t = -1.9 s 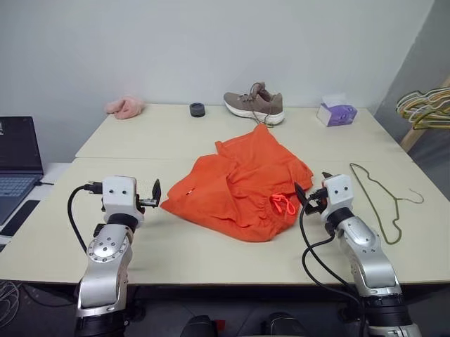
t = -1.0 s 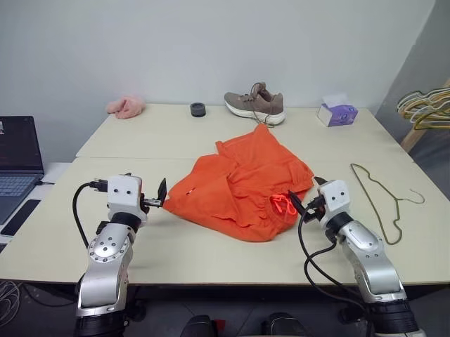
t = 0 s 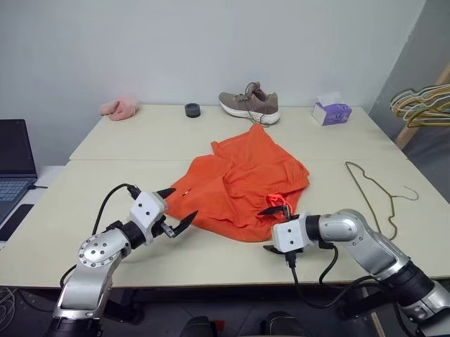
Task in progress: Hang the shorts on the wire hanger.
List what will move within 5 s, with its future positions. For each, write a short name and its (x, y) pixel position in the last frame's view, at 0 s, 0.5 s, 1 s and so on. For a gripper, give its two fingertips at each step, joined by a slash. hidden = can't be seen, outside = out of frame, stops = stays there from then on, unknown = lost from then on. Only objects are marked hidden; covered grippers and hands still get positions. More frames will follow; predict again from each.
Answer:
orange shorts: (237, 186) (233, 185) (229, 182) (224, 180) (224, 180) (224, 180) (221, 187) (226, 217) (231, 225) (236, 233) (237, 235)
olive green wire hanger: (380, 198) (375, 197) (371, 194) (359, 189) (359, 189) (359, 189) (354, 186) stops
left gripper: (176, 189)/(198, 211) (184, 194)/(202, 219) (181, 194)/(196, 222) (179, 212)/(188, 242) (190, 216)/(199, 246) (180, 215)/(186, 236) (166, 235)/(168, 240) (169, 284)/(173, 293) (176, 295)/(181, 304) (192, 284)/(191, 311) (209, 256)/(210, 292)
right gripper: (263, 246)/(257, 214) (271, 230)/(262, 215) (264, 206)/(261, 199) (274, 184)/(272, 176) (272, 180)/(271, 171) (271, 180)/(269, 171) (268, 198)/(264, 191) (292, 239)/(290, 235) (304, 249)/(301, 245) (313, 265)/(301, 238) (311, 229)/(313, 199)

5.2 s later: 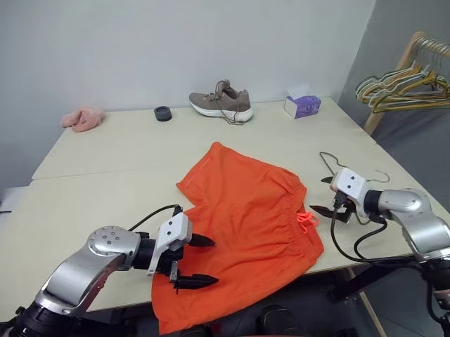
olive green wire hanger: (354, 186) (352, 185) (350, 184) (349, 183) (349, 183) (348, 183) (346, 183) (345, 182) (323, 169) (275, 144) (247, 159)
left gripper: (216, 244)/(219, 280) (214, 245)/(217, 282) (215, 245)/(218, 282) (217, 242)/(219, 278) (219, 236)/(223, 271) (230, 213)/(239, 246) (233, 199)/(242, 232) (228, 198)/(237, 229) (214, 186)/(227, 212) (195, 160)/(211, 179) (205, 182)/(214, 203)
right gripper: (309, 206)/(321, 180) (301, 197)/(309, 181) (299, 183)/(311, 177) (297, 181)/(301, 172) (307, 186)/(312, 158) (331, 179)/(353, 165) (345, 187)/(359, 181) (349, 191)/(354, 187) (334, 177)/(338, 172) (298, 139)/(300, 136) (269, 151)/(270, 147)

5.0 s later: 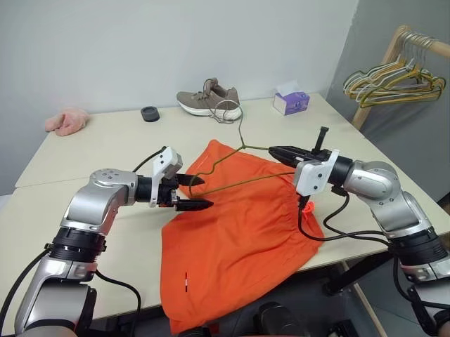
olive green wire hanger: (247, 159) (241, 167) (240, 176) (238, 184) (240, 189) (249, 189) (295, 183) (357, 204) (336, 207) (325, 199) (310, 175)
left gripper: (205, 182)/(214, 203) (205, 188)/(212, 204) (204, 194)/(209, 205) (203, 201)/(205, 206) (206, 203)/(207, 210) (206, 196)/(208, 205) (199, 171)/(206, 185) (213, 185)/(217, 202) (214, 185)/(219, 202) (205, 178)/(210, 194) (196, 171)/(204, 186)
right gripper: (269, 151)/(270, 147) (266, 167)/(269, 155) (269, 186)/(273, 163) (271, 204)/(276, 172) (270, 208)/(274, 189) (278, 209)/(280, 204) (318, 216)/(320, 212) (366, 247)/(369, 244) (344, 253)/(347, 249) (333, 241)/(336, 237) (311, 209)/(314, 206)

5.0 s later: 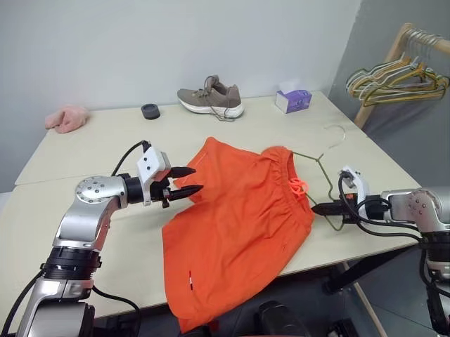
orange shorts: (236, 230) (228, 233) (219, 239) (213, 242) (212, 243) (210, 245) (208, 245) (210, 245) (222, 245) stops
olive green wire hanger: (310, 175) (283, 173) (258, 180) (244, 184) (245, 186) (244, 187) (241, 182) (235, 176) (225, 178) (219, 186) (215, 191)
left gripper: (196, 171)/(204, 186) (197, 166)/(206, 189) (202, 166)/(211, 197) (206, 177)/(213, 199) (208, 193)/(212, 199) (206, 197)/(210, 202) (204, 195)/(208, 200) (201, 194)/(205, 198) (189, 204)/(192, 208) (182, 206)/(185, 209) (179, 207)/(182, 210)
right gripper: (311, 209)/(314, 206) (299, 203)/(301, 199) (287, 200)/(288, 196) (278, 197)/(280, 193) (279, 197)/(280, 191) (291, 216)/(298, 198) (284, 226)/(297, 208) (269, 220)/(282, 210) (287, 204)/(290, 200) (287, 200)/(290, 196) (284, 195)/(288, 191)

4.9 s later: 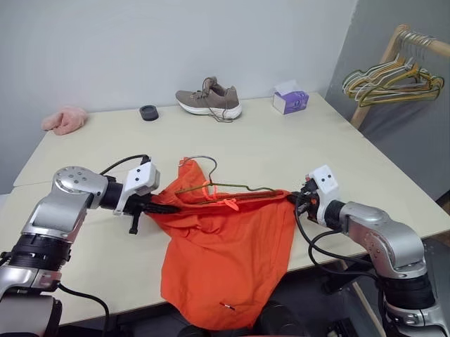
orange shorts: (224, 245) (226, 242) (232, 241) (236, 241) (237, 242) (237, 240) (257, 233) (306, 222) (362, 214) (393, 208) (425, 202)
olive green wire hanger: (215, 190) (217, 192) (222, 196) (226, 198) (231, 199) (235, 195) (275, 187) (364, 184) (423, 186) hidden hidden
left gripper: (178, 206)/(181, 210) (183, 208)/(186, 211) (190, 210)/(193, 214) (196, 211)/(199, 215) (200, 211)/(202, 215) (194, 198)/(203, 211) (199, 175)/(215, 203) (235, 164)/(245, 193) (264, 158)/(272, 191) (276, 156)/(285, 192) (288, 153)/(298, 193)
right gripper: (286, 198)/(290, 194) (276, 185)/(281, 180) (277, 199)/(285, 179) (276, 211)/(283, 184) (265, 212)/(269, 194) (267, 207)/(269, 201) (296, 208)/(298, 202) (360, 221)/(362, 215) (404, 229)/(407, 223) outside outside

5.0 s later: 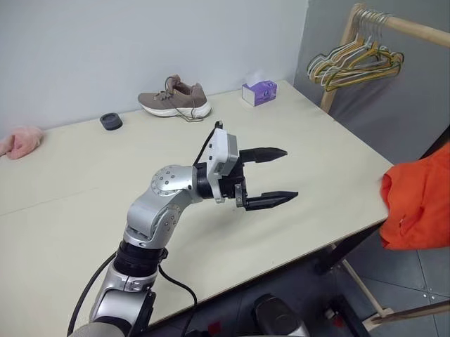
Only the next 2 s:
orange shorts: (425, 202) (425, 208) (423, 214) (420, 212) (436, 253)
left gripper: (288, 153)/(298, 193) (287, 152)/(298, 192) (286, 152)/(298, 191) (254, 131)/(274, 161) (121, 173)/(163, 173)

